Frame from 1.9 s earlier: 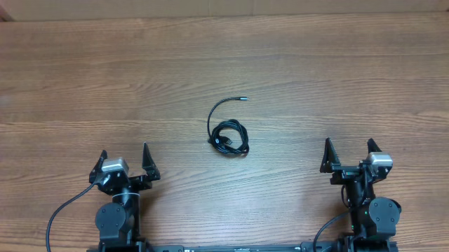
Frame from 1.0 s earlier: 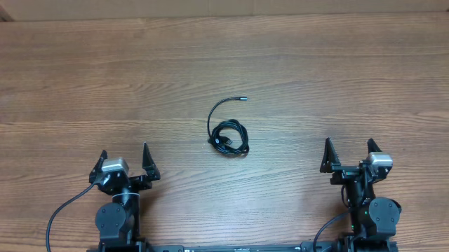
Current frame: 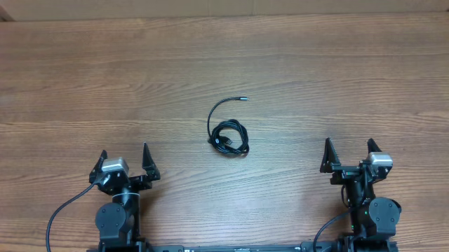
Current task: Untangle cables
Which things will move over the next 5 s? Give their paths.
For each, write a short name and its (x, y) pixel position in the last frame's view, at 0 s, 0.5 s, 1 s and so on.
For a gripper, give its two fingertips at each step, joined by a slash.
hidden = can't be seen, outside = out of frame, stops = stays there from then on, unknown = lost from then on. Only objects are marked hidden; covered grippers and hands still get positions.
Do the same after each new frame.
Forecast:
robot's left gripper: (107, 152)/(144, 145) (107, 152)/(144, 145) (101, 146)/(141, 139) (84, 143)/(135, 144) (85, 156)/(133, 153) (105, 148)/(151, 154) (121, 154)/(159, 153) (157, 133)/(181, 123) (218, 139)/(237, 133) (212, 135)/(236, 127) (186, 129)/(217, 127)
robot's right gripper: (330, 140)/(368, 140) (330, 140)/(368, 140) (336, 135)/(377, 133) (334, 141)/(381, 129) (366, 158)/(420, 155) (360, 194)/(414, 176) (348, 204)/(400, 175) (359, 194)/(415, 171) (360, 193)/(416, 172) (358, 190)/(412, 169) (357, 187)/(411, 167)

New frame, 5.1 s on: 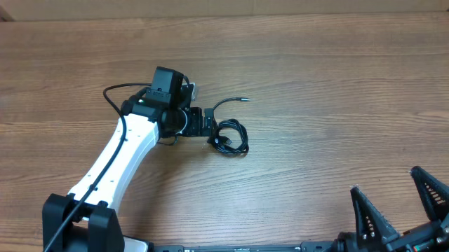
tangled black cable bundle: (229, 133) (229, 133) (233, 133) (238, 132) (240, 124) (239, 116) (235, 125) (230, 137) (231, 140) (231, 132) (233, 119)
robot's left gripper: (184, 128)/(215, 126) (195, 132)/(216, 132) (194, 138)/(216, 136) (220, 134)/(221, 133) (227, 128)/(227, 128) (225, 107)/(225, 107) (221, 115)/(221, 115) (218, 131)/(218, 131) (220, 132)/(220, 132) (225, 122)/(226, 122) (218, 113)/(218, 113)
robot's right gripper: (357, 187)/(411, 167) (352, 191)/(405, 169) (352, 191)/(404, 169) (352, 191)/(404, 169) (353, 185)/(406, 167) (332, 156)/(361, 148) (281, 163)/(293, 144) (244, 163)/(245, 154) (243, 166)/(247, 145) (244, 152)/(245, 151) (249, 135)/(249, 135)

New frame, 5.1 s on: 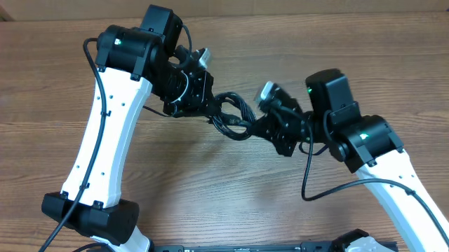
tangled black cable bundle: (233, 116) (239, 105) (241, 105) (238, 113) (231, 132) (234, 129) (233, 127) (222, 129) (218, 126) (222, 125) (224, 127)
robot's left gripper: (218, 112)/(218, 112) (216, 112)/(216, 112) (214, 112)/(215, 112) (214, 112)/(214, 112) (229, 126)/(229, 126) (237, 118)/(238, 118) (238, 113)/(239, 114) (230, 116)/(231, 116) (221, 111)/(221, 111) (219, 106)/(219, 106) (200, 103)/(228, 111)
robot's right gripper: (252, 127)/(252, 127) (281, 92)/(282, 92) (304, 80)/(304, 80) (304, 79)/(314, 81) (276, 101)/(294, 97) (260, 119)/(274, 111) (253, 116)/(256, 114) (242, 111)/(252, 105) (238, 112)/(250, 102) (237, 105)/(237, 105) (237, 104)/(237, 104)

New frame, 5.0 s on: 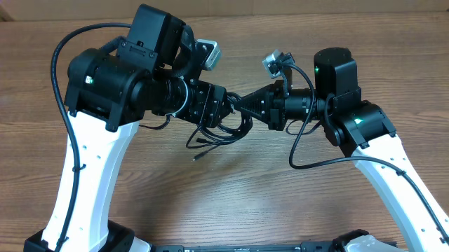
tangled black cable bundle: (224, 127) (224, 126) (223, 121) (223, 117) (236, 105) (241, 102) (218, 114) (222, 108) (233, 117) (239, 111) (241, 95)
robot's left gripper: (200, 103)/(229, 111) (189, 99)/(219, 108) (195, 102)/(211, 107) (205, 106)/(206, 106) (207, 106)/(207, 106) (209, 107)/(209, 107) (202, 108)/(202, 108) (201, 109)/(201, 109) (211, 116)/(211, 116) (218, 113)/(218, 113) (215, 118)/(215, 118)
robot's right gripper: (237, 104)/(237, 104) (236, 106)/(236, 106) (235, 102)/(235, 102) (238, 99)/(238, 99) (263, 89)/(263, 89) (281, 91)/(282, 91) (276, 86)/(292, 87) (264, 94)/(278, 92) (259, 87)/(270, 86) (251, 101)/(251, 101) (257, 72)/(257, 72)

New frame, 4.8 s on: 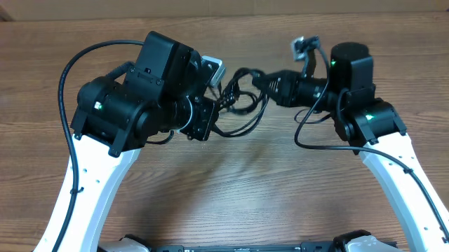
tangled black cable bundle: (239, 100) (246, 84) (224, 108) (173, 137) (209, 133) (226, 116) (234, 126) (232, 129) (228, 128) (233, 122) (238, 117)
robot's left gripper: (215, 118)/(215, 118) (215, 122)/(215, 122) (226, 117)/(226, 117) (173, 115)/(173, 115) (199, 119)/(199, 119) (223, 95)/(224, 95) (231, 109)/(231, 109) (221, 101)/(221, 101) (219, 98)/(219, 98) (228, 94)/(228, 94) (232, 84)/(232, 84)
robot's right gripper: (257, 81)/(257, 81) (268, 57)/(268, 57) (296, 60)/(296, 60) (342, 50)/(342, 50) (310, 78)/(322, 80) (276, 100)/(295, 98) (265, 104)/(287, 102) (241, 117)/(256, 102) (238, 109)/(251, 91) (238, 106)/(249, 90) (237, 96)/(244, 83)

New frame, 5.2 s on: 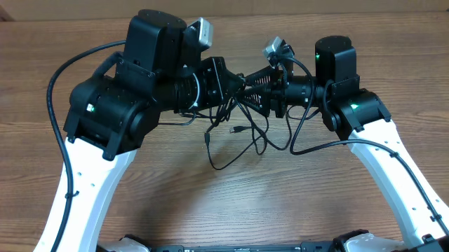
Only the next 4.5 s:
tangled black cable bundle: (239, 116) (244, 119) (249, 109) (255, 94) (240, 114) (234, 125) (231, 117) (228, 109) (230, 100) (236, 89)
robot's left gripper: (240, 82)/(240, 82) (250, 82)/(250, 82) (234, 98)/(243, 97) (213, 107)/(224, 108) (214, 102)/(225, 104) (219, 103)/(220, 103) (218, 104)/(218, 104) (223, 88)/(223, 88) (235, 69)/(235, 69) (246, 70)/(246, 70)
robot's right gripper: (236, 95)/(243, 82) (240, 86)/(240, 85) (266, 74)/(266, 74) (274, 65)/(274, 65) (255, 85)/(255, 85) (243, 95)/(243, 95) (265, 94)/(270, 94) (252, 94)/(259, 93) (240, 90)/(248, 89) (250, 75)/(260, 81)

